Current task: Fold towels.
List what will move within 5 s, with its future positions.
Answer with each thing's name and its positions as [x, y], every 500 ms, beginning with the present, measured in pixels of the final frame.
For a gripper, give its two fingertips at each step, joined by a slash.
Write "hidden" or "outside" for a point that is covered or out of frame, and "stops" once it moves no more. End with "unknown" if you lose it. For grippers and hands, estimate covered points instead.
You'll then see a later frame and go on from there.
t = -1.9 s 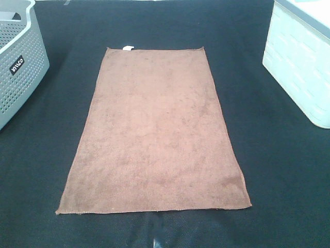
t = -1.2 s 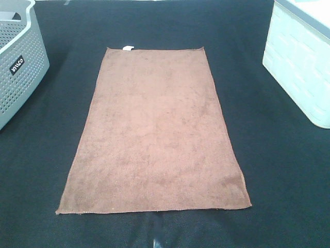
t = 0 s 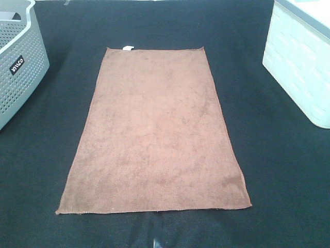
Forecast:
left gripper: outside outside outside outside outside outside [37, 145]/[5, 163] [67, 159]/[38, 178] [78, 169]/[51, 187] [96, 171]/[68, 187] [97, 178]/[91, 184]
right gripper: outside outside outside outside outside outside [302, 156]/[329, 169] [261, 153]/[299, 168] [235, 165]/[268, 178] [226, 169]/[256, 180] [222, 173]/[231, 178]

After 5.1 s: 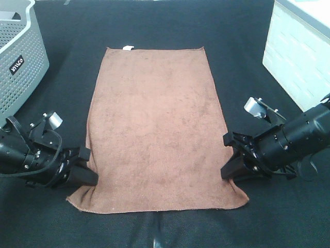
brown towel: [156, 136] [155, 148] [155, 159] [154, 166] [152, 159] [153, 125] [153, 103] [153, 95] stops
left gripper: [97, 179]/[94, 184] [83, 198]/[79, 205] [68, 218]/[65, 225] [59, 223]/[55, 231] [61, 194]/[58, 201] [81, 125]/[79, 130] [101, 69]/[99, 72] [107, 54]/[105, 57] [114, 58]/[111, 61] [116, 64]/[103, 69] [102, 78]/[81, 86]
right gripper: [222, 174]/[227, 178] [233, 192]/[238, 198] [245, 211]/[249, 218] [253, 216]/[256, 224] [250, 188]/[253, 195] [224, 109]/[227, 113] [214, 64]/[216, 66] [207, 56]/[210, 59] [204, 59]/[207, 62] [198, 66]/[219, 70] [204, 72]/[228, 76]

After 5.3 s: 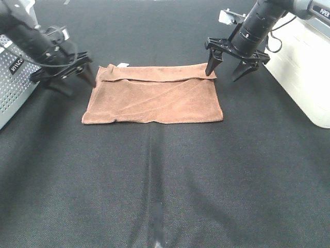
brown towel: [154, 95] [154, 95] [154, 95] [154, 95] [155, 97] [153, 109] [153, 123] [152, 107] [151, 101] stops
left gripper: [95, 86]/[70, 95] [92, 96]/[66, 105] [90, 104]/[64, 114] [103, 108]/[83, 116] [96, 117]/[94, 119] [83, 134]/[81, 136] [74, 146]/[71, 148] [82, 105]/[79, 107] [91, 91]/[80, 95] [100, 90]/[77, 96] [107, 91]/[77, 100]
right gripper: [207, 75]/[233, 80] [209, 89]/[235, 95] [206, 100]/[233, 107] [205, 107]/[226, 113] [210, 110]/[213, 111] [220, 122]/[223, 123] [226, 141]/[229, 142] [220, 101]/[223, 102] [213, 88]/[224, 92] [206, 89]/[228, 95] [201, 90]/[232, 97]

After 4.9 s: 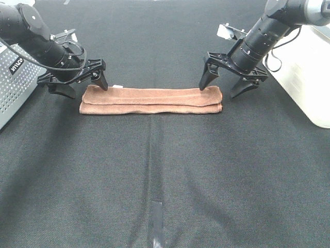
brown towel: [151, 101] [151, 101] [148, 100] [122, 93] [133, 91] [156, 95] [161, 95] [162, 96] stops
left gripper: [106, 89]/[75, 98] [108, 95]/[82, 104] [96, 95]/[93, 97] [71, 69]/[67, 71] [105, 51]/[100, 54] [172, 72]/[166, 75] [168, 46]/[146, 58] [141, 27]/[114, 44] [128, 29]/[102, 46] [117, 29]/[89, 41] [95, 22]/[61, 26]
right gripper: [201, 89]/[232, 97] [202, 90]/[233, 97] [203, 90]/[234, 96] [203, 85]/[235, 93] [204, 79]/[237, 87] [205, 82]/[238, 90] [194, 71]/[225, 84] [163, 50]/[191, 71] [155, 56]/[180, 78] [176, 63]/[201, 82] [198, 48]/[228, 63]

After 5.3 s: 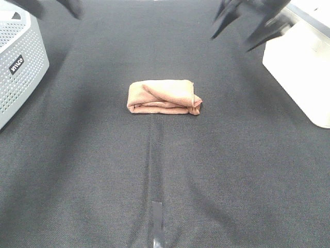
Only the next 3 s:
right gripper: [212, 38]/[246, 51] [277, 66]/[299, 73] outside outside outside outside outside

